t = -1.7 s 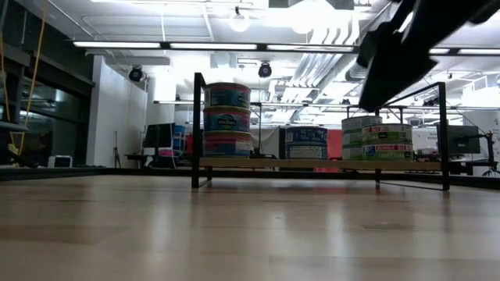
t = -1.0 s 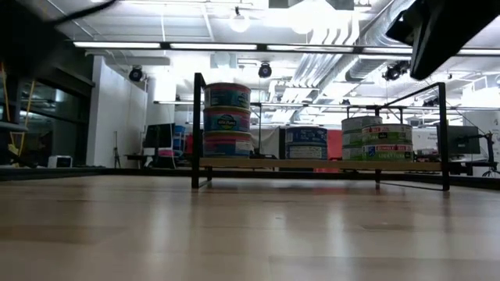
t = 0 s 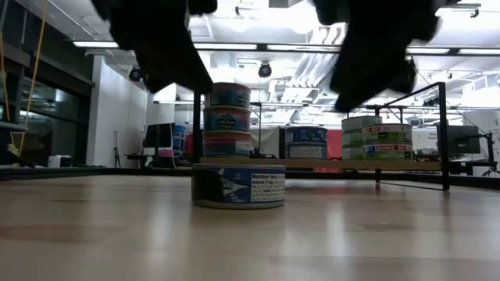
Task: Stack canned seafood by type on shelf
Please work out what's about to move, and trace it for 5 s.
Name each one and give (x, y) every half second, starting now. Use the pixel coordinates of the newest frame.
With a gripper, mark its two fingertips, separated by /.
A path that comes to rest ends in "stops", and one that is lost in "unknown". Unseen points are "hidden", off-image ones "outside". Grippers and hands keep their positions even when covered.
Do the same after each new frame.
blue tuna can: (238, 187) (238, 187) (238, 187) (227, 186) (208, 185) (207, 185) (203, 179) (189, 163) (185, 156) stops
robot's left gripper: (209, 89)/(209, 89) (226, 148)/(226, 148) (217, 165)/(217, 165) (218, 164)/(218, 164) (191, 129)/(191, 129) (173, 154)/(173, 154) (177, 162)/(177, 162) (154, 189)/(154, 189) (146, 194)/(146, 194) (89, 110)/(89, 110) (88, 55)/(88, 55)
robot's right gripper: (334, 93)/(339, 108) (315, 138)/(346, 156) (306, 160)/(323, 168) (269, 186)/(270, 186) (266, 183)/(266, 183) (266, 183)/(266, 183) (264, 180)/(264, 180) (223, 131)/(223, 131) (214, 83)/(214, 83) (190, 17)/(191, 17) (152, 58)/(201, 87)

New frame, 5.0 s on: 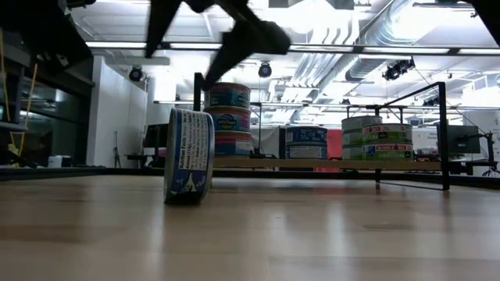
blue tuna can: (189, 156) (189, 156) (190, 156) (192, 156) (271, 144) (301, 95) (300, 85) (301, 108) (305, 115) stops
robot's left gripper: (88, 55)/(88, 55) (80, 56)/(80, 56) (84, 57)/(84, 57) (90, 59)/(90, 59) (94, 58)/(94, 58) (97, 58)/(97, 58) (103, 56)/(103, 56) (103, 56)/(103, 56) (103, 56)/(103, 56) (92, 54)/(92, 54) outside
robot's right gripper: (152, 58)/(201, 87) (174, 96)/(227, 115) (171, 116)/(224, 131) (157, 140)/(212, 154) (260, 120)/(273, 122) (387, 75)/(404, 92) (305, 75)/(310, 86) (303, 97)/(310, 109) (294, 98)/(310, 122) (301, 96)/(317, 117) (306, 53)/(325, 77)

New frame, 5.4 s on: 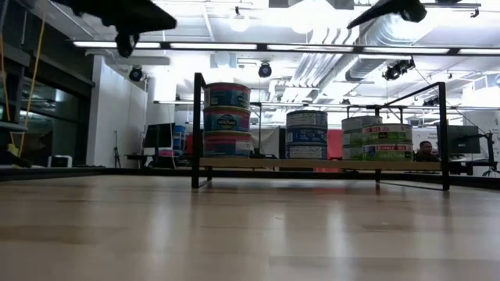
robot's left gripper: (176, 24)/(176, 24) (144, 59)/(144, 59) (140, 84)/(140, 84) stops
robot's right gripper: (325, 1)/(344, 28) outside/(375, 19) outside/(468, 5) (465, 36)/(464, 37) (369, 79)/(369, 79) (359, 68)/(359, 68) (363, 52)/(363, 52) (377, 67)/(377, 67) (365, 106)/(365, 106) (371, 126)/(371, 126) (379, 121)/(379, 121)

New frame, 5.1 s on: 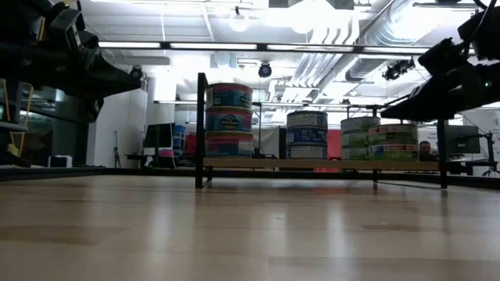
robot's left gripper: (140, 85)/(140, 85) (140, 85)/(140, 85) (140, 85)/(140, 85) (140, 85)/(140, 85) (140, 85)/(140, 85) (140, 85)/(140, 85) (132, 84)/(132, 84) (128, 64)/(128, 64) stops
robot's right gripper: (380, 116)/(380, 116) (384, 76)/(384, 76) stops

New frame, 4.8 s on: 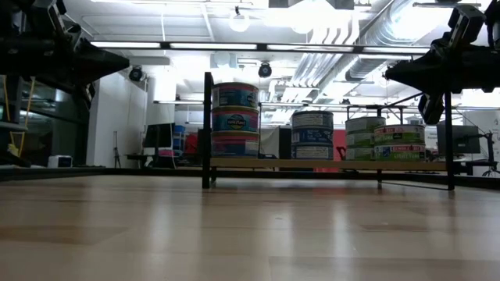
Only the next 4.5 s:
robot's right gripper: (385, 75)/(385, 75) (392, 71)/(392, 71) stops

